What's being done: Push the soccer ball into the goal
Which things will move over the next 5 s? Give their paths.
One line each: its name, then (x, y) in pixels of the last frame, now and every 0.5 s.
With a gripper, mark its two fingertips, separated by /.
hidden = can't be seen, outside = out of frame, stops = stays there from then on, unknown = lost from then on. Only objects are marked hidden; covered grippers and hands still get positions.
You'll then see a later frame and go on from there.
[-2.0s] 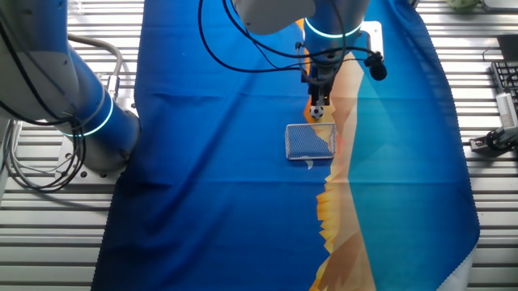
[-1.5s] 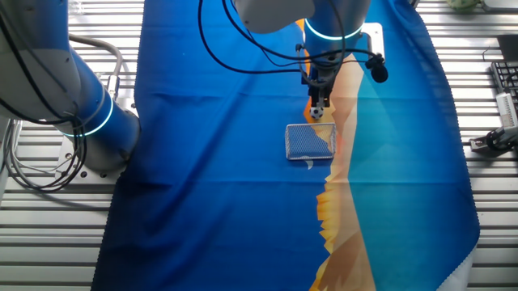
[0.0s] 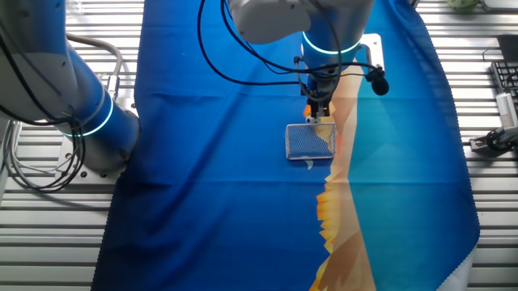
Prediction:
small soccer ball: (313, 120) (313, 122) (314, 126) (314, 129) (314, 131) stops
gripper: (316, 111)/(316, 111) (315, 115)/(315, 115) (314, 118)/(314, 118) (313, 122)/(313, 122) (314, 121)/(314, 121) (315, 118)/(315, 118) (315, 118)/(315, 118) (315, 118)/(315, 118) (314, 120)/(314, 120) (314, 123)/(314, 123) (313, 127)/(313, 127)

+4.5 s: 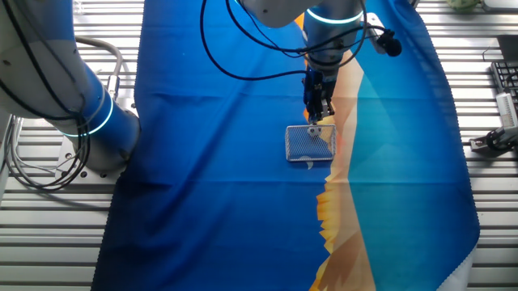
small soccer ball: (314, 130) (316, 133) (321, 133) (323, 133) (323, 133) (323, 133) (324, 136) (324, 139) stops
gripper: (314, 123)/(314, 123) (313, 127)/(313, 127) (314, 127)/(314, 127) (318, 126)/(318, 126) (320, 126)/(320, 126) (322, 127)/(322, 127) (321, 129)/(321, 129) (322, 132)/(322, 132) (322, 131)/(322, 131) (320, 126)/(320, 126) (321, 114)/(321, 114)

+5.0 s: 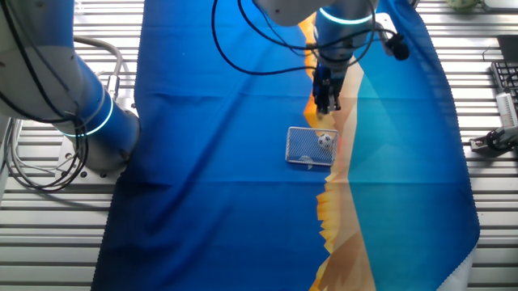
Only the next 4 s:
gripper: (321, 114)/(321, 114) (320, 108)/(320, 108) (318, 103)/(318, 103) (312, 101)/(312, 101) (306, 91)/(306, 91) (300, 87)/(300, 87) stops

